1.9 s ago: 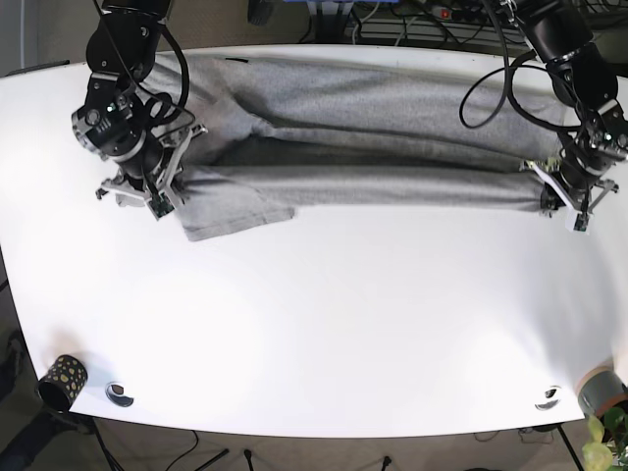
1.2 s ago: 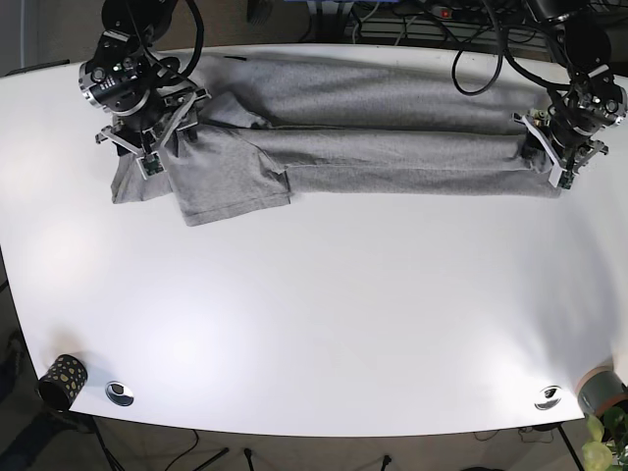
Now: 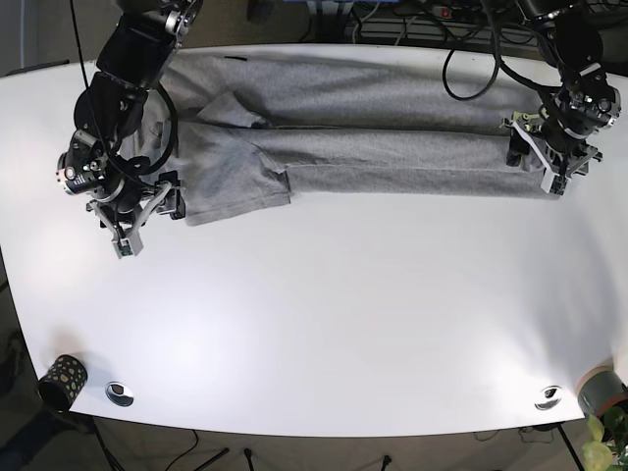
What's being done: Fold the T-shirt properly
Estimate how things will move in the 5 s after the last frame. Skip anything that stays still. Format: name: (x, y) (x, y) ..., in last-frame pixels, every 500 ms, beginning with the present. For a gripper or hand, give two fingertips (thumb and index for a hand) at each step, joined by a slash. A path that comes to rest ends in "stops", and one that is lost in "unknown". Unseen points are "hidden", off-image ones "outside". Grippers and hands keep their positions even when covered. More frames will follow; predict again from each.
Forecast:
grey printed T-shirt: (330, 132) (330, 132) (330, 132) (330, 130) (331, 129) (332, 130) (332, 140) (332, 149) (336, 150) (336, 150) (329, 150)
robot's left gripper: (545, 180)/(513, 169) (543, 169)/(512, 158) (541, 167)/(510, 157) (541, 167)/(510, 157) (540, 167)/(510, 157) (541, 171)/(510, 161) (537, 179)/(506, 170) (576, 180)/(541, 179) (572, 145)/(536, 146) (556, 145)/(545, 146) (525, 169)/(522, 168)
robot's right gripper: (176, 217)/(140, 223) (202, 208)/(169, 215) (199, 214)/(198, 214) (163, 198)/(161, 198) (151, 145)/(149, 145) (174, 137)/(129, 144) (223, 114)/(183, 125) (222, 151)/(183, 160) (231, 151)/(192, 163) stops

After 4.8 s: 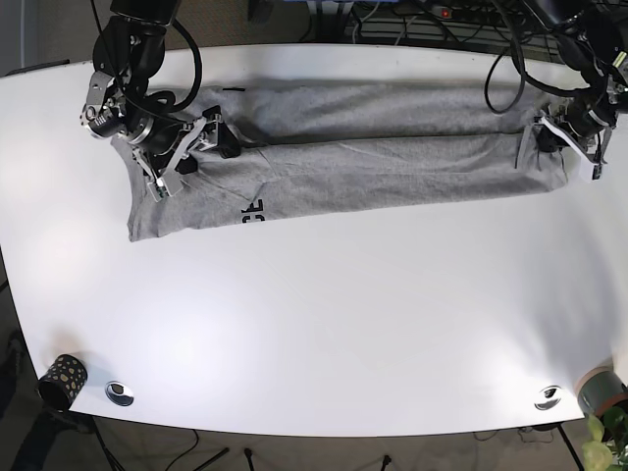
grey printed T-shirt: (336, 149) (319, 151) (303, 153) (289, 155) (289, 155) (289, 155) (289, 155) (289, 155) (289, 156) stops
robot's left gripper: (547, 148)/(545, 147) (459, 181)/(456, 179) (393, 189)/(389, 187) (368, 180)/(348, 163) (354, 189)/(331, 163) (452, 218)/(446, 215) (414, 166)/(409, 163) (319, 135)/(316, 130) (410, 182)/(406, 177) (443, 163)/(438, 160) (440, 181)/(435, 178)
robot's right gripper: (231, 152)/(192, 163) (233, 152)/(194, 163) (235, 153)/(196, 164) (236, 155)/(197, 166) (236, 155)/(197, 166) (236, 155)/(197, 166) (236, 155)/(197, 166) (236, 154)/(198, 165) (234, 155)/(194, 168) (145, 206)/(105, 206) (124, 188)/(93, 177)

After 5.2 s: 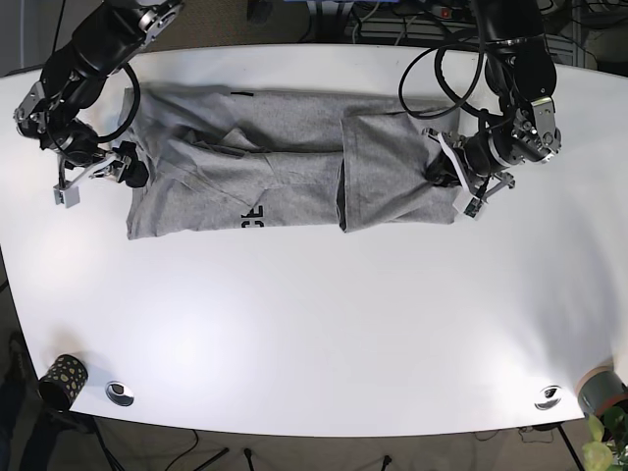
grey printed T-shirt: (289, 161) (291, 161) (285, 165) (264, 178) (234, 188) (239, 189) (245, 187) (245, 184) (244, 182) (246, 180) (248, 177)
robot's left gripper: (441, 183)/(436, 181) (437, 183)/(433, 180) (431, 183)/(427, 180) (394, 190)/(390, 187) (311, 186)/(307, 184) (300, 184)/(296, 182) (299, 185)/(295, 182) (298, 185)/(294, 183) (327, 207)/(323, 204) (394, 213)/(390, 211) (404, 206)/(400, 204)
robot's right gripper: (139, 180)/(109, 169) (195, 179)/(165, 174) (175, 181)/(169, 180) (144, 206)/(139, 207) (160, 224)/(155, 226) (219, 217)/(213, 220) (238, 212)/(232, 214) (282, 198)/(240, 221) (208, 201)/(168, 219) (222, 168)/(188, 180) (329, 131)/(298, 157)

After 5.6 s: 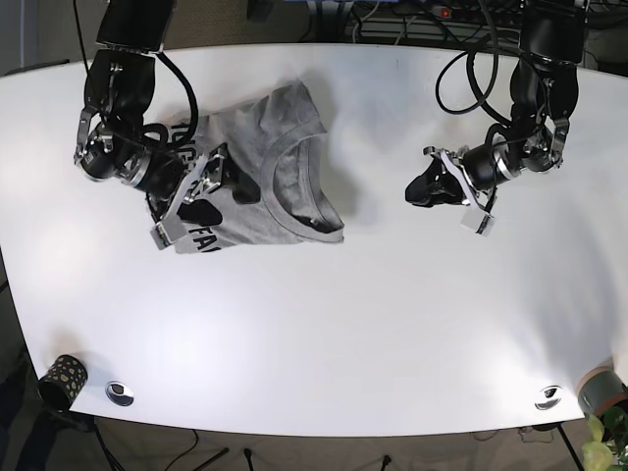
grey printed T-shirt: (250, 175) (250, 175) (250, 175) (265, 190) (316, 207) (347, 215) (362, 217) (381, 219) (385, 218) (392, 220) (454, 224)
robot's left gripper: (417, 205)/(413, 203) (316, 174)/(313, 169) (258, 146)/(255, 141) (302, 173)/(299, 169) (381, 226)/(378, 221) (378, 246)/(374, 241) (394, 232)/(390, 229) (418, 243)/(403, 234) (409, 255)/(383, 243) (383, 239)/(350, 223) (454, 233)/(424, 220)
robot's right gripper: (254, 201)/(219, 220) (171, 246)/(156, 250) (180, 251)/(168, 253) (182, 222)/(170, 224) (206, 203)/(194, 208) (217, 221)/(204, 227) (281, 182)/(269, 190) (371, 140)/(361, 151) (299, 178)/(287, 187) (287, 184)/(275, 192) (284, 185)/(272, 193)

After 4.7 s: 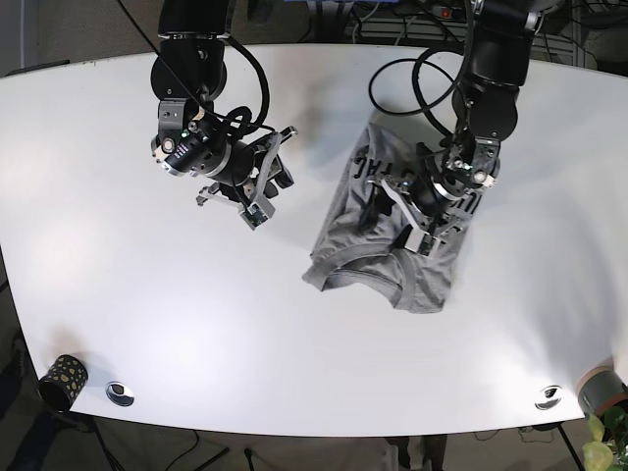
grey printed T-shirt: (394, 221) (494, 226) (552, 206) (610, 186) (622, 183) stops
beige T-shirt: hidden (378, 461) hidden hidden hidden hidden hidden hidden hidden (347, 467) (362, 463)
robot's left gripper: (401, 236)/(369, 221) (499, 229)/(470, 218) (618, 200)/(590, 193) outside/(608, 188) (597, 245)/(568, 236) (521, 246)/(487, 236) (460, 196)/(423, 187) (456, 96)/(417, 86) (447, 10)/(409, 3) outside (466, 9)/(438, 7)
robot's right gripper: (286, 185)/(274, 192) (286, 187)/(273, 195) (283, 196)/(270, 205) (275, 202)/(262, 210) (242, 228)/(228, 237) (205, 239)/(191, 246) (164, 184)/(150, 187) (163, 92)/(149, 96) (192, 12)/(179, 16) outside (215, 5)/(204, 6)

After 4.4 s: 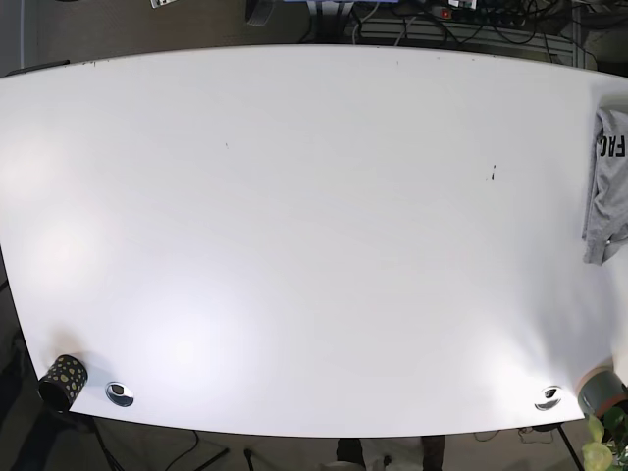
beige T-shirt: (343, 468) (359, 464) (376, 454) (392, 415) (363, 358) (335, 300) (326, 278) (326, 280) (325, 281) (325, 275) (324, 260)
hand on the left: outside outside outside (286, 464)/(260, 449) (245, 441)/(214, 425) (204, 418)/(169, 400) (205, 338)/(175, 316) (222, 261)/(199, 233) (232, 212)/(214, 176) (237, 229)/(218, 195) (235, 347)/(207, 331)
hand on the right: outside outside outside outside outside (461, 396)/(481, 372) (478, 403)/(491, 393) (472, 398)/(490, 393) (443, 383)/(475, 369) (434, 378)/(472, 360) (453, 389)/(487, 373)
robot's left gripper: outside (467, 11)/(438, 9) outside outside outside outside outside (448, 23)/(418, 15) (452, 60)/(406, 52) (453, 86)/(406, 77) (459, 106)/(412, 98)
robot's right gripper: outside (212, 8)/(201, 9) (232, 4)/(222, 5) (232, 8)/(222, 9) outside outside outside outside (182, 54)/(162, 57) (184, 97)/(160, 100) (175, 85)/(154, 82)

